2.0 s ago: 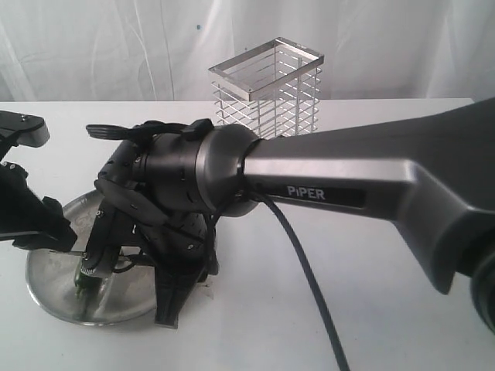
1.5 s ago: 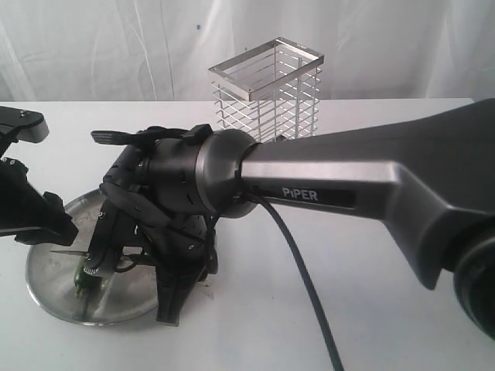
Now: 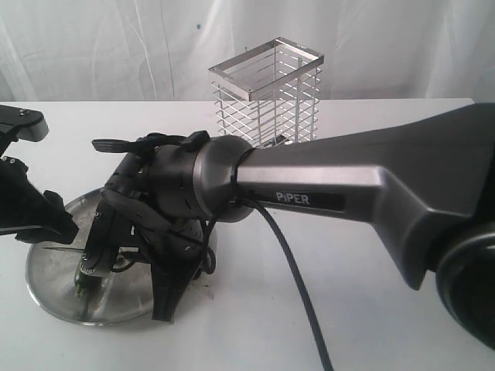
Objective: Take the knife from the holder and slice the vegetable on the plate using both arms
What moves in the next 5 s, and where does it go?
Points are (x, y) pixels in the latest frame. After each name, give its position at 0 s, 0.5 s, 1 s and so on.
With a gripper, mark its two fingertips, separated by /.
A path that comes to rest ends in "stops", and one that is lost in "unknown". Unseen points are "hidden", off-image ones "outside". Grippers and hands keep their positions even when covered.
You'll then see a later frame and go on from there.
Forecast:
knife: (114, 254) (118, 259) (122, 260) (126, 261) (131, 262) (139, 265) (140, 266) (144, 269) (130, 262) stops
robot's left gripper: (39, 226)/(81, 232) (43, 226)/(78, 230) (73, 236)/(76, 236) (83, 243)/(86, 243) (90, 260)/(93, 260) (85, 229)/(88, 229) (86, 252)/(89, 252) (84, 235)/(87, 235) (77, 271)/(80, 271) stops
robot's right gripper: (188, 272)/(192, 258) (192, 279)/(195, 265) (194, 279)/(197, 265) (195, 279)/(198, 264) (201, 281)/(204, 266) (205, 281)/(207, 267) (206, 282)/(209, 267) (213, 286)/(215, 271) (197, 278)/(200, 264) (196, 284)/(199, 270) (190, 276)/(193, 261)

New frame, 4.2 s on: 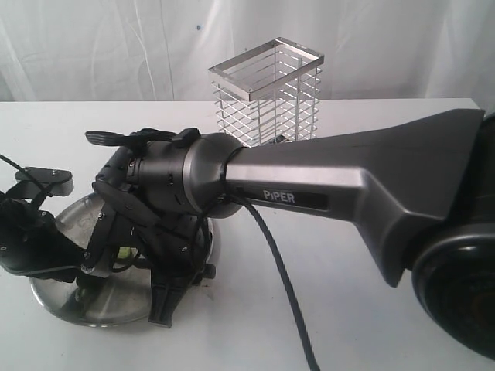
knife: (128, 261) (129, 263) (126, 261) (126, 261) (115, 265) (111, 264) (111, 264) (120, 264) stops
robot's left gripper: (78, 274)/(81, 274) (79, 273)/(82, 273) (79, 271)/(82, 272) (77, 249)/(80, 250) (81, 253)/(84, 254) (59, 223)/(62, 223) (62, 241)/(65, 241) (80, 258)/(82, 258) (77, 247)/(79, 247) (70, 231)/(72, 230) (83, 256)/(85, 256)
robot's right gripper: (194, 281)/(198, 266) (196, 282)/(199, 267) (191, 278)/(194, 264) (193, 277)/(196, 263) (181, 282)/(184, 268) (178, 284)/(182, 270) (178, 284)/(182, 270) (184, 284)/(187, 270) stops

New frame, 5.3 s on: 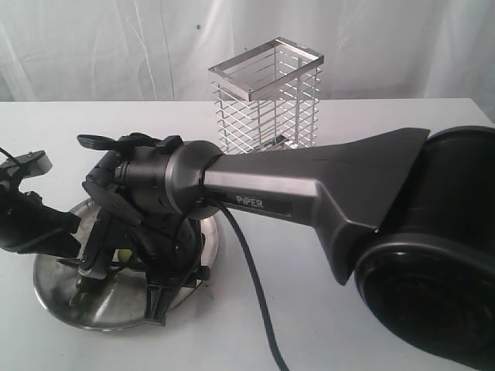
knife: (124, 265) (135, 262) (148, 261) (169, 259) (189, 258) (209, 256) (199, 255) (193, 252) (190, 248) (188, 239) (173, 236)
green cucumber: (90, 281) (97, 279) (104, 276) (116, 273) (128, 270) (140, 267) (134, 269) (129, 269) (120, 267) (108, 264) (104, 262)
cucumber slice: (125, 254) hidden hidden hidden hidden (145, 245) stops
robot's right gripper: (191, 284)/(195, 270) (201, 280)/(205, 266) (220, 277)/(223, 262) (250, 274)/(251, 259) (279, 274)/(280, 260) (294, 268)/(294, 253) (283, 267)/(283, 252) (277, 262)/(277, 248) (274, 253)/(274, 238) (273, 253)/(274, 238) (254, 260)/(257, 245)

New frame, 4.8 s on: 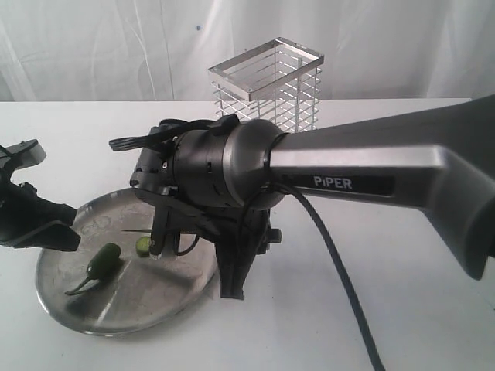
knife: (184, 231) (156, 243) (147, 249) (146, 253) (144, 251) (142, 246) (140, 239) (137, 251) stops
robot's left gripper: (80, 245)/(82, 245) (74, 253)/(94, 248) (74, 251)/(95, 245) (75, 251)/(95, 245) (75, 251)/(95, 245) (75, 250)/(95, 244) (76, 249)/(96, 243) (76, 249)/(96, 243) (77, 249)/(97, 242) (84, 238)/(103, 231) (97, 230)/(103, 228)
robot's right gripper: (264, 247)/(266, 232) (236, 273)/(240, 258) (226, 280)/(231, 265) (225, 285)/(229, 271) (214, 273)/(218, 259) (217, 274)/(221, 260) (209, 268)/(214, 255) (206, 282)/(211, 268) (206, 285)/(211, 271) (209, 286)/(214, 272) (210, 286)/(215, 272)

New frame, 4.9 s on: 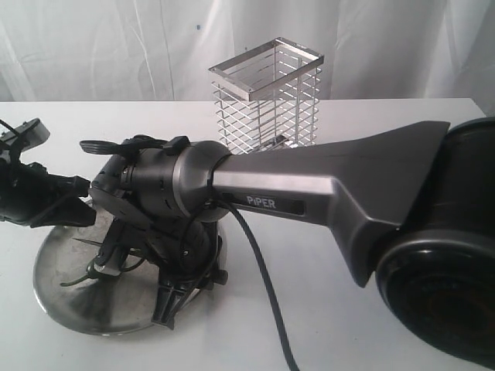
knife: (135, 254) (138, 260) (138, 260) (138, 260) (133, 243) hidden hidden hidden hidden hidden (135, 255)
robot's left gripper: (94, 221)/(100, 218) (105, 248)/(115, 244) (76, 205)/(83, 205) (73, 223)/(89, 220) (75, 227)/(92, 223) (85, 230)/(101, 225) (85, 228)/(101, 224) stops
robot's right gripper: (210, 286)/(215, 272) (217, 293)/(222, 279) (218, 292)/(222, 278) (217, 292)/(222, 278) (186, 299)/(197, 286) (169, 319)/(182, 306) (179, 321)/(190, 309) (180, 320)/(191, 307) (181, 322)/(192, 310) (183, 318)/(194, 305) (186, 314)/(197, 301)

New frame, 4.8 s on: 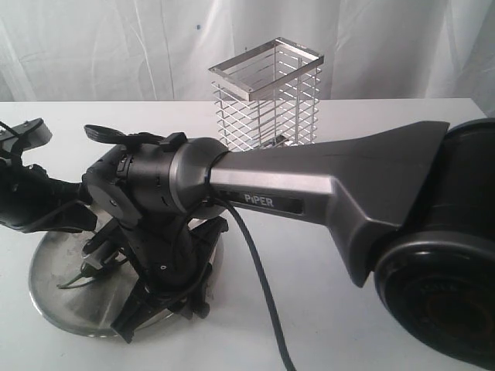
knife: (135, 255) (134, 255) (133, 254) (133, 254) hidden hidden hidden hidden (144, 216) (140, 215) (135, 215)
green cucumber: (97, 264) (97, 264) (97, 264) (97, 264) (97, 263) (94, 266) (89, 276) (85, 287) (82, 294) stops
robot's left gripper: (86, 226)/(102, 221) (86, 225)/(102, 220) (86, 225)/(102, 219) (105, 220)/(107, 220) (114, 222)/(116, 222) (121, 251)/(123, 251) (106, 200)/(109, 199) (108, 198)/(111, 198) (106, 200)/(118, 198) (84, 148)/(97, 146) outside
robot's right gripper: (187, 313)/(197, 300) (183, 315)/(194, 303) (182, 316)/(193, 304) (181, 316)/(192, 304) (181, 316)/(192, 304) (186, 318)/(197, 306) (188, 306)/(198, 293) (183, 277)/(193, 265) (165, 269)/(176, 260) (137, 252)/(169, 229) (102, 197)/(102, 197)

